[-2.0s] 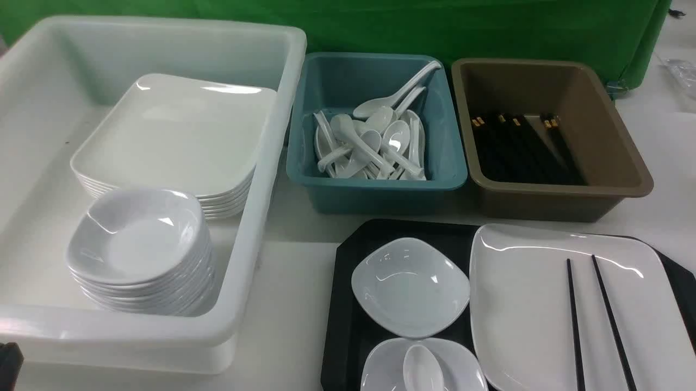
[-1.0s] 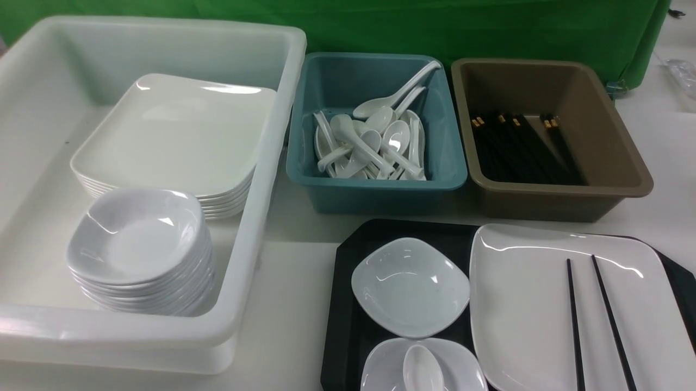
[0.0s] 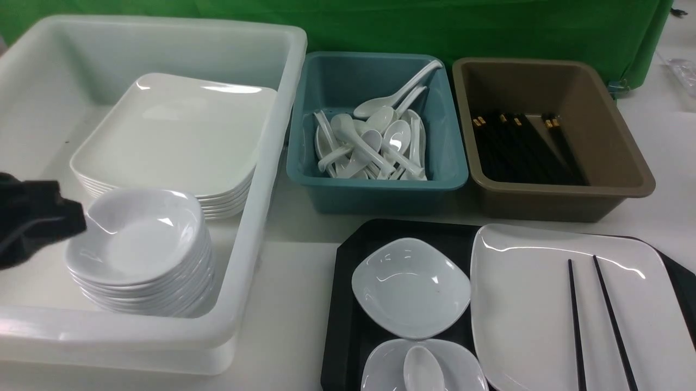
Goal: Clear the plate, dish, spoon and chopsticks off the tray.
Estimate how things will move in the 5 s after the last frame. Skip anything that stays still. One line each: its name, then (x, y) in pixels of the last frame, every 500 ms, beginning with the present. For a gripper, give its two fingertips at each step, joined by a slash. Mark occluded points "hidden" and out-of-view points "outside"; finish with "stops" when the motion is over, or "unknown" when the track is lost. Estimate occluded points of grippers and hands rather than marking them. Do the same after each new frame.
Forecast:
black chopstick: (576, 330) (576, 330) (576, 330) (576, 330) (597, 332) (617, 287) (610, 109) (549, 104) (505, 152) stops
black chopstick: (614, 328) (614, 328) (614, 328) (614, 328) (608, 329) (621, 284) (614, 105) (555, 101) (519, 150) stops
robot's left gripper: (54, 213)/(56, 212) (106, 274)/(107, 274) (105, 280)/(105, 280) (106, 276)/(106, 276) (106, 276)/(106, 276) (108, 273)/(108, 273) (147, 276)/(147, 276) (201, 316)/(201, 316) (345, 383)/(345, 383) outside outside
robot's right gripper: outside outside (594, 294)/(657, 303) (562, 295)/(620, 301) (581, 304)/(603, 305) (603, 295)/(614, 296) (615, 11)/(626, 12) (552, 70)/(565, 71) (604, 90)/(610, 90) (680, 40)/(683, 40) (669, 84)/(675, 84)

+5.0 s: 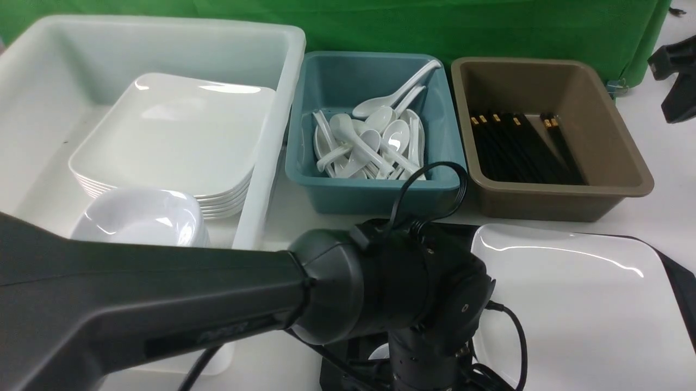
white soup spoon: hidden hidden (398, 130) (387, 133) (413, 141) stops
small white dish: (424, 381) (424, 381) (424, 381) (424, 381) (424, 381) (424, 381) (424, 381) (421, 383) (340, 337) (220, 273) (125, 223)
robot's left gripper: outside outside (404, 104)/(415, 105) (379, 88)/(401, 89) (371, 102)/(376, 103) (381, 336)/(383, 338) (368, 334)/(409, 366) (370, 364)/(382, 372) (358, 215)/(360, 216) (51, 170)/(53, 169) (34, 228)/(61, 215)
robot's right gripper: (669, 84)/(675, 84) (667, 83)/(676, 82) (677, 71)/(688, 70) (677, 69)/(690, 68) (668, 71)/(682, 70) (664, 78)/(678, 77) (652, 76)/(666, 75) stops

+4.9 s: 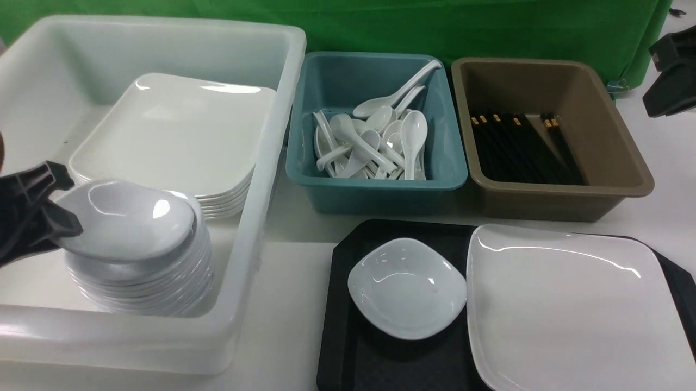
small white dish: (407, 288) (407, 288) (407, 288) (407, 288) (408, 290) (413, 298) (374, 193) (171, 171) (115, 205) hidden hidden
robot's left gripper: (45, 233)/(62, 224) outside/(46, 95) (339, 202)/(341, 203) (379, 226)/(410, 250) (374, 251)/(404, 275) (381, 270)/(388, 274) (362, 160)/(364, 161) (69, 114)/(71, 113) (50, 217)/(61, 213) outside/(52, 144) (377, 227)/(377, 227)

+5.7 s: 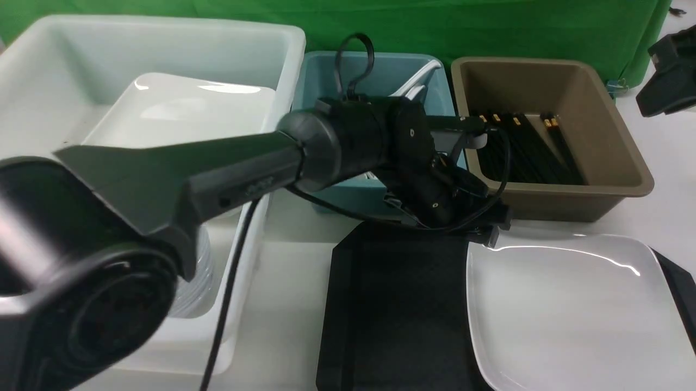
large white square plate: (576, 315) (576, 315) (584, 329) (541, 311) (485, 283) (426, 199) (365, 100) (136, 0) (138, 65) (170, 101) (176, 120)
robot's left gripper: (454, 227)/(494, 239) (467, 238)/(503, 250) (487, 257)/(496, 259) (486, 229)/(489, 230) (441, 169)/(442, 170) (411, 87)/(412, 88) outside outside (20, 60)/(21, 58) (69, 106)/(71, 105) (76, 154)/(108, 139)

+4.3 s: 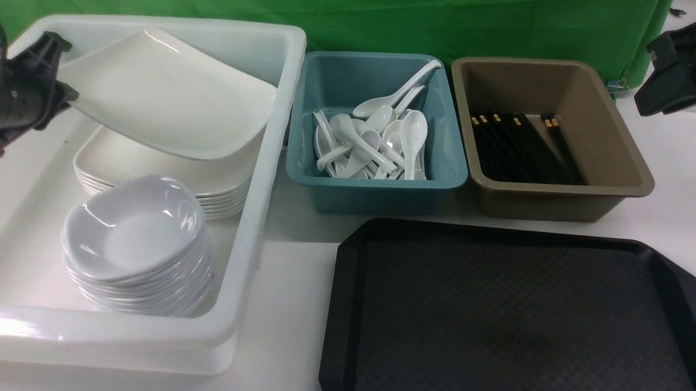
large white square plate: (165, 93) (177, 113) (174, 130) stops
robot's left gripper: (64, 91)/(66, 89) (78, 137)/(95, 126) (55, 154)/(94, 137) (57, 105)/(64, 104) (99, 23)/(99, 23) (45, 202)/(45, 202) (11, 197)/(13, 198) outside outside outside outside
robot's right gripper: (642, 75)/(664, 74) (642, 75)/(664, 74) (645, 73)/(667, 72) outside outside stops

